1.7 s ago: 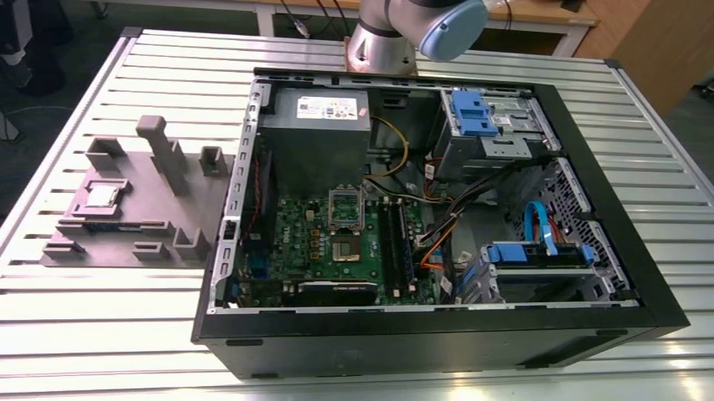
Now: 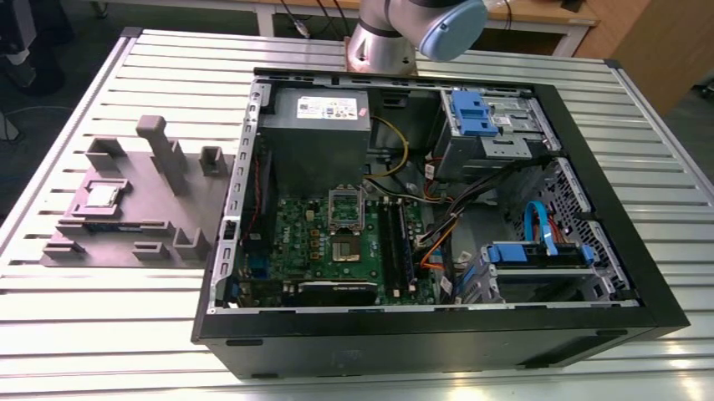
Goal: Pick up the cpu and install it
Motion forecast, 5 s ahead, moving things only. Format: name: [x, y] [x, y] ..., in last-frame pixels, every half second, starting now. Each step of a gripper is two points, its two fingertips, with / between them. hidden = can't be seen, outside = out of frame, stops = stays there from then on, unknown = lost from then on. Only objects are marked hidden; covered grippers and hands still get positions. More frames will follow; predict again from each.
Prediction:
gripper: [26, 86]/outside [27, 87]/outside [29, 89]/outside [30, 91]/outside [32, 93]/outside [33, 95]/outside [34, 96]/outside [35, 98]/outside [37, 99]/outside stops

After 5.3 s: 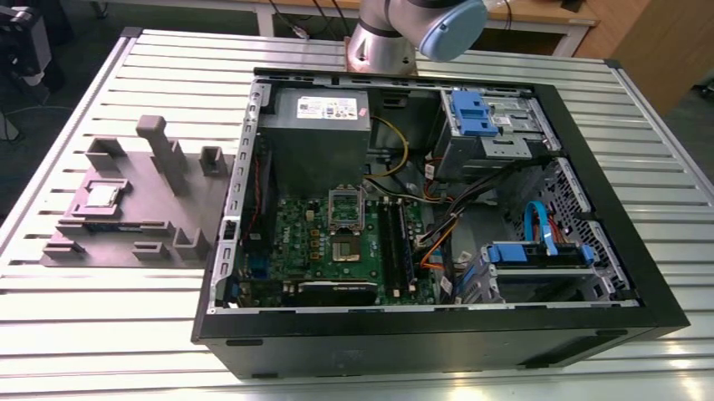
gripper: [41, 104]/[0, 104] [42, 106]/[2, 105] [44, 108]/[4, 108] [46, 111]/[6, 111] [47, 112]/[7, 112] [47, 113]/[7, 112] [46, 113]/[7, 113] [48, 115]/[9, 115] [49, 118]/[11, 118] stops

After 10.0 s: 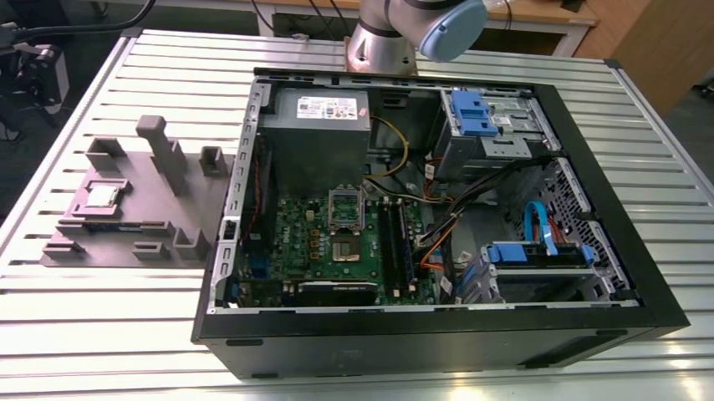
gripper: [58, 130]/[20, 132] [59, 131]/[21, 133] [60, 133]/[22, 134] [62, 135]/[24, 136] [62, 136]/[25, 137] [63, 137]/[26, 138] [64, 138]/[26, 139] [64, 140]/[27, 142] [65, 145]/[28, 146] stops

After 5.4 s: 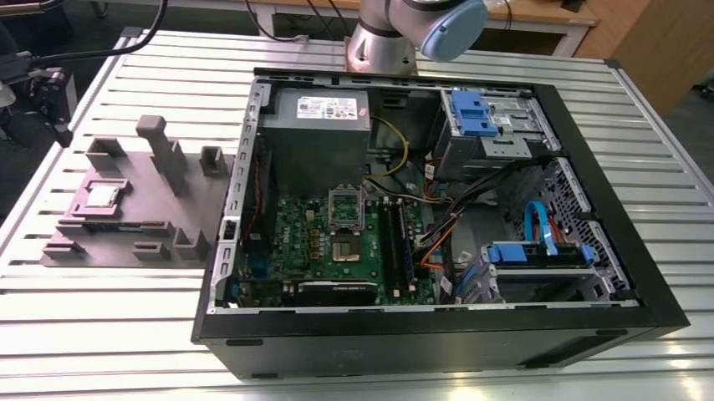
gripper: [67, 147]/[31, 149] [70, 148]/[33, 149] [71, 148]/[34, 149] [71, 148]/[34, 149] [71, 148]/[33, 149] [76, 146]/[27, 148] [76, 147]/[28, 149] [76, 147]/[28, 149] [77, 148]/[29, 150] [80, 154]/[33, 156] [83, 158]/[37, 160]

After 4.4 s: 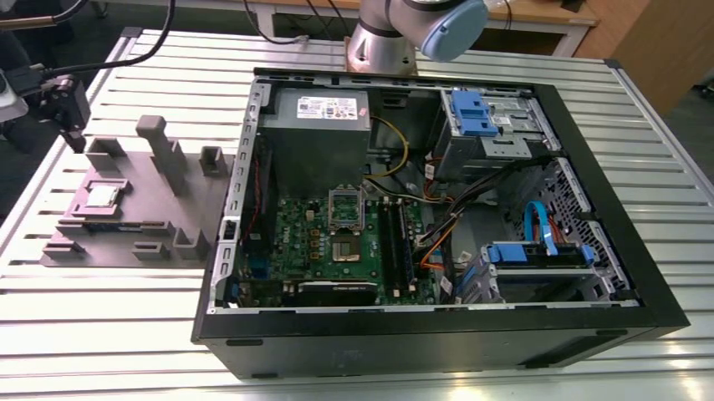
gripper: [80, 152]/[32, 154] [83, 158]/[36, 160] [85, 159]/[38, 161] [86, 160]/[39, 162] [86, 160]/[39, 162] [86, 160]/[40, 162] [86, 161]/[40, 162] [87, 162]/[42, 164] [90, 165]/[44, 167] [94, 170]/[49, 172] [103, 175]/[59, 176]

